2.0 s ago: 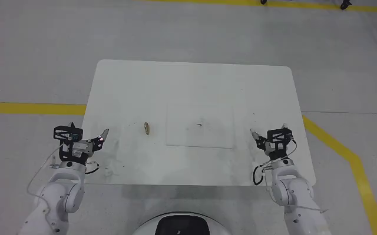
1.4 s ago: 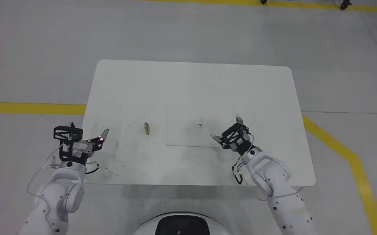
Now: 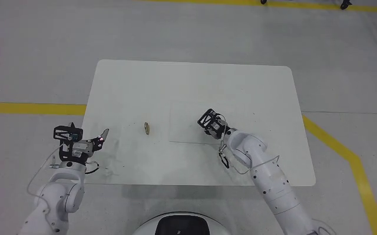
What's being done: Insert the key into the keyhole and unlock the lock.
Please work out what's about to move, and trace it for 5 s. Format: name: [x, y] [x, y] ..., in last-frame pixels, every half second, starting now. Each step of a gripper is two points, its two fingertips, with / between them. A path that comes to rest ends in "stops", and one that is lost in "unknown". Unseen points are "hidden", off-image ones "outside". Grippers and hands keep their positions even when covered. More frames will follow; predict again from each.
small silver key: hidden [206, 115] [207, 117] [203, 121] [195, 121] [188, 122] [184, 127] [181, 130] [180, 131] [178, 136] [174, 152]
left gripper: [72, 122]/[108, 129] [72, 122]/[108, 129] [72, 122]/[108, 129] [100, 124]/[132, 137] [130, 132]/[150, 147] [156, 137]/[166, 153] [168, 132]/[175, 141] [176, 128]/[180, 134] [176, 130]/[178, 133] [174, 134]/[177, 137] [171, 150]/[173, 153]
right gripper: [202, 123]/[204, 121] [205, 115]/[207, 112] [208, 117]/[209, 114] [204, 122]/[205, 119] [197, 122]/[197, 119] [189, 123]/[191, 119] [186, 127]/[187, 123] [182, 131]/[183, 127] [181, 134]/[182, 130] [183, 141]/[184, 136] [184, 152]/[185, 146]

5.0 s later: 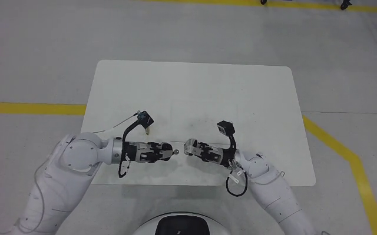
small silver key: [174, 152] [179, 153] [180, 153] [188, 147] [226, 113] [227, 112] [227, 112] [227, 112] [227, 112] [227, 112] [218, 106]
brass padlock: [147, 128] [147, 128] [147, 128] [147, 128] [147, 128] [147, 128] [147, 128] [148, 127] [150, 125] [152, 124] [158, 120]
left gripper: [171, 150]/[173, 153] [175, 151]/[178, 153] [176, 150]/[179, 154] [164, 141]/[176, 151] [120, 123]/[147, 135] [134, 123]/[152, 130] [142, 122]/[151, 127] [146, 123]/[149, 126] [146, 122]/[149, 124] [146, 120]/[149, 121] [152, 117]/[155, 118]
right gripper: [184, 152]/[185, 146] [180, 153]/[182, 149] [181, 155]/[182, 151] [189, 148]/[190, 145] [227, 116]/[229, 113] [228, 115]/[230, 113] [228, 115]/[230, 113] [228, 115]/[230, 113] [228, 115]/[230, 113] [228, 115]/[230, 113] [219, 109]/[221, 107]

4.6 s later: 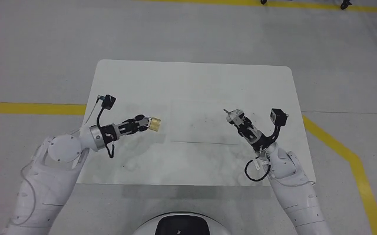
small silver key: [227, 112] [216, 105] [205, 97] [193, 91] [180, 92] [173, 99] [181, 92] [194, 85] [199, 85] [201, 95] [202, 100]
brass padlock: [152, 123] [160, 120] [168, 116] [174, 113] [174, 114] [168, 114] [167, 114] [165, 119] [168, 112] [180, 99] [185, 97]
left gripper: [145, 120]/[148, 121] [153, 116]/[156, 117] [161, 113]/[164, 113] [167, 110]/[170, 110] [167, 111]/[170, 112] [163, 109]/[166, 108] [163, 110]/[166, 109] [163, 115]/[166, 113] [166, 109]/[168, 106] [177, 96]/[179, 94] [182, 95]/[185, 92]
right gripper: [228, 115]/[230, 113] [217, 108]/[219, 105] [206, 101]/[207, 98] [194, 95]/[196, 92] [180, 96]/[182, 93] [174, 103]/[176, 99] [182, 97]/[183, 93] [194, 90]/[196, 86] [199, 90]/[201, 86] [202, 99]/[203, 95] [202, 104]/[204, 100]

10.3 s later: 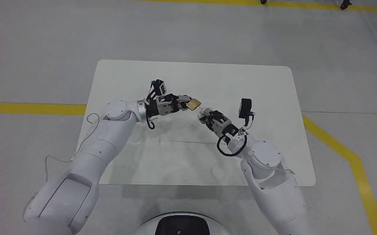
small silver key: [200, 109] [199, 109] [199, 109] [200, 109] [200, 108] [195, 101] [197, 107] [197, 109] [198, 110] [198, 110] [198, 113]
brass padlock: [191, 103] [191, 104] [191, 104] [192, 104] [192, 103] [187, 96] [189, 102] [190, 103] stops
left gripper: [188, 101]/[191, 98] [188, 102]/[191, 99] [188, 102]/[191, 99] [189, 102]/[191, 99] [189, 100]/[191, 98] [182, 93]/[185, 92] [184, 97]/[187, 96] [186, 99]/[188, 98] stops
right gripper: [199, 113]/[201, 109] [198, 113]/[200, 109] [198, 111]/[200, 107] [199, 112]/[201, 108] [199, 111]/[201, 108] [197, 122]/[202, 100] [198, 121]/[204, 100] [198, 113]/[200, 107] [198, 112]/[199, 109] [198, 113]/[200, 110] [198, 115]/[199, 113]

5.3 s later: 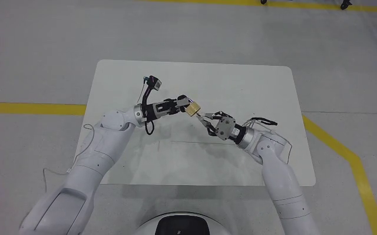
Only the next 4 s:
small silver key: [197, 115] [200, 113] [202, 112] [203, 115] [204, 122] [204, 129] stops
brass padlock: [191, 107] [192, 106] [194, 106] [195, 110] [197, 117] [198, 124] stops
left gripper: [186, 100]/[188, 101] [186, 101]/[189, 101] [187, 101]/[189, 102] [188, 105]/[191, 105] [191, 112]/[194, 112] [190, 115]/[195, 115] [169, 95]/[183, 95] [138, 87]/[156, 89] [138, 87]/[156, 89]
right gripper: [197, 117]/[199, 115] [199, 118]/[204, 109] [200, 120]/[209, 103] [212, 117]/[231, 94] [228, 111]/[259, 85] [232, 110]/[263, 88] [232, 110]/[263, 88] [247, 105]/[273, 85] [311, 83]/[313, 75]

